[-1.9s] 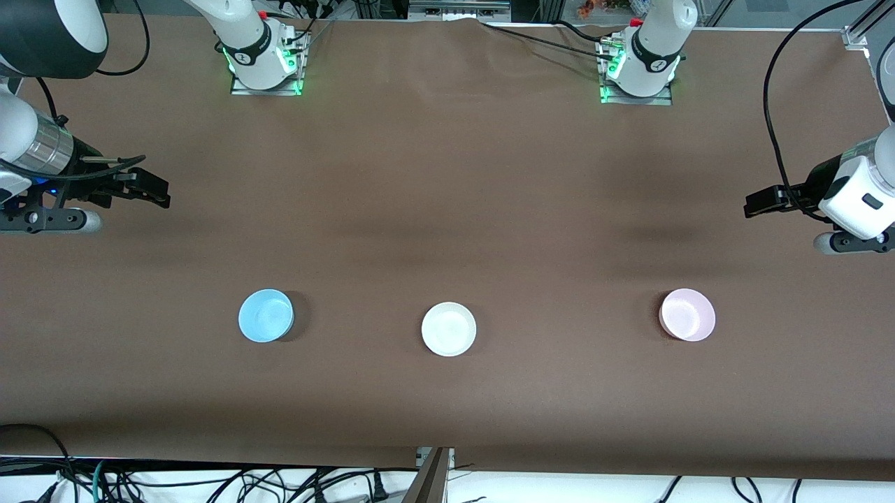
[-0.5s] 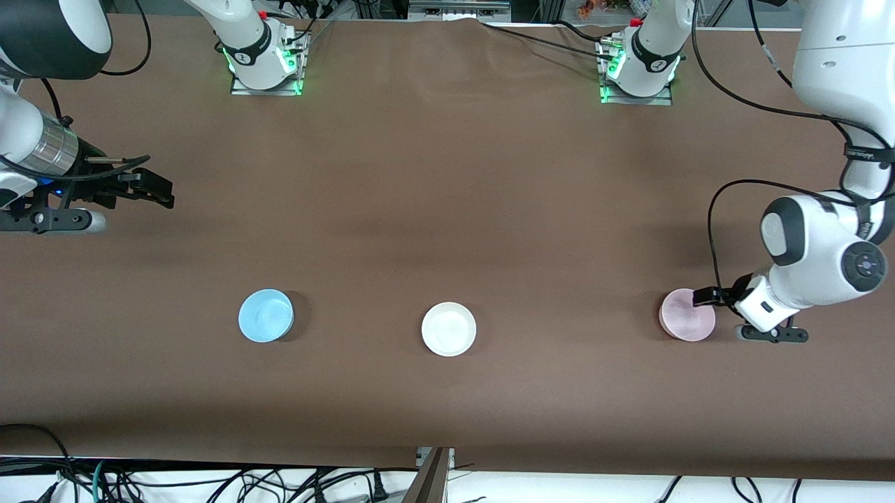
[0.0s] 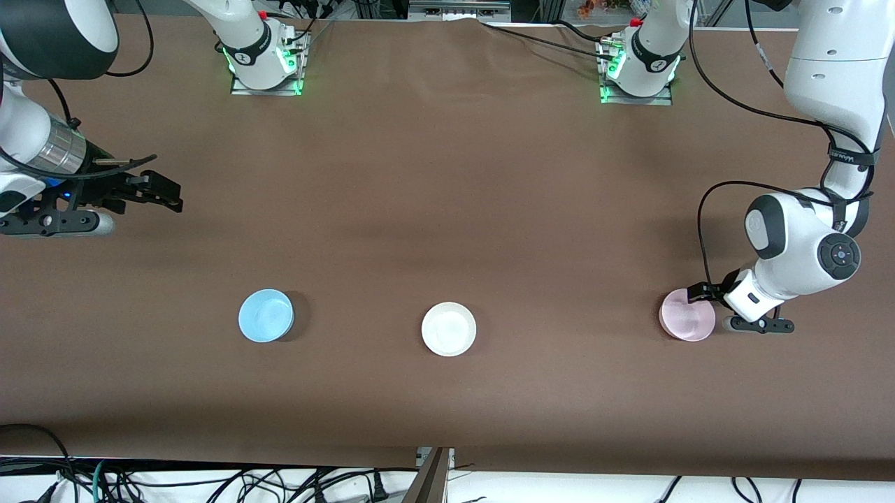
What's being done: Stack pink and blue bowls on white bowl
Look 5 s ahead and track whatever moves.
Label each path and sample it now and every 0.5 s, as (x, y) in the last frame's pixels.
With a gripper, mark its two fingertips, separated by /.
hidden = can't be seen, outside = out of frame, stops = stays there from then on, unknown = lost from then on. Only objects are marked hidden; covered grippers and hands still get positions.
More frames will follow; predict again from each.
pink bowl: (687, 314) (687, 314) (681, 303) (621, 315) (554, 321) (482, 322) (460, 328) (452, 330) stops
blue bowl: (266, 316) (266, 316) (266, 316) (266, 316) (266, 316) (266, 316) (266, 316) (266, 316) (271, 313) (286, 310) (334, 306)
robot's left gripper: (690, 300)/(723, 303) (691, 303)/(711, 303) (701, 305)/(702, 305) (658, 319)/(660, 319) (554, 312)/(555, 312) (492, 314)/(493, 314) (485, 328)/(486, 328) (471, 323)/(472, 322) (473, 323)/(474, 322) (471, 321)/(474, 320) (485, 324)/(508, 313)
robot's right gripper: (124, 210)/(177, 208) (131, 212)/(182, 210) (131, 212)/(182, 210) (131, 213)/(182, 211) (143, 227)/(192, 226) (154, 268)/(201, 268) (185, 305)/(227, 302) (216, 315)/(253, 312) (244, 315)/(256, 314) (263, 309)/(264, 309) (312, 300)/(313, 300)

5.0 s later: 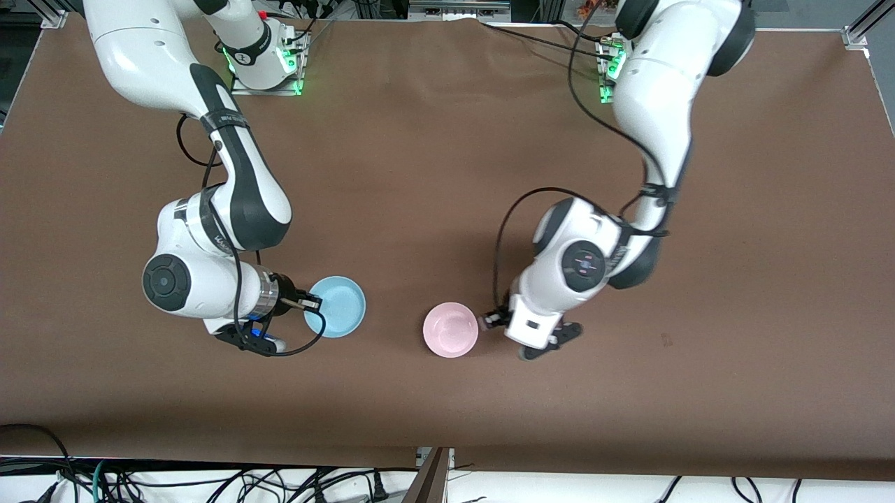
blue bowl: (336, 306) (375, 306) (420, 310) (446, 318) (447, 328) stops
robot's left gripper: (488, 324)/(512, 313) (632, 309)/(677, 302) (745, 247)/(796, 244) (764, 212)/(819, 209) stops
robot's right gripper: (313, 300)/(314, 300) (354, 297)/(354, 297) (413, 299)/(414, 299) (428, 306)/(429, 307) (426, 322)/(427, 323) (427, 323)/(428, 323) (427, 321)/(428, 322) (425, 314)/(426, 314) (426, 314)/(427, 314) (426, 315)/(427, 315) (422, 315)/(435, 320)

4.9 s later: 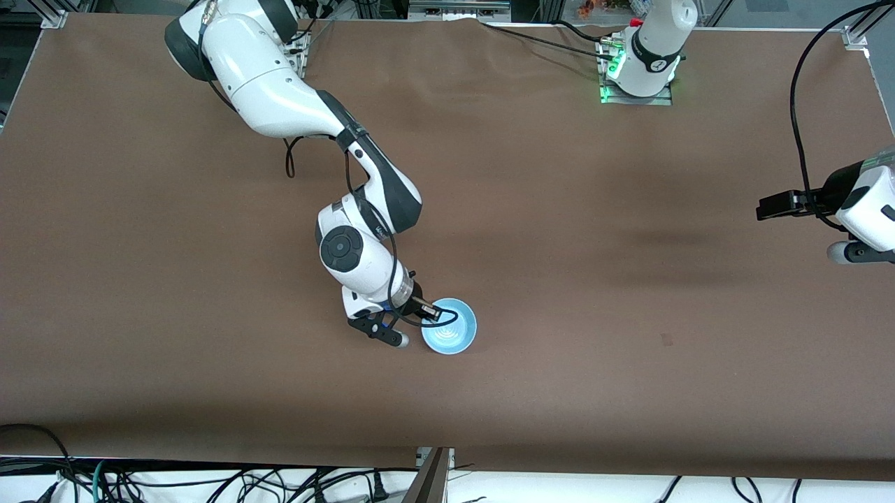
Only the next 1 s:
robot's right gripper: (423, 315)/(433, 319) (409, 311)/(442, 325) (316, 321)/(355, 334)

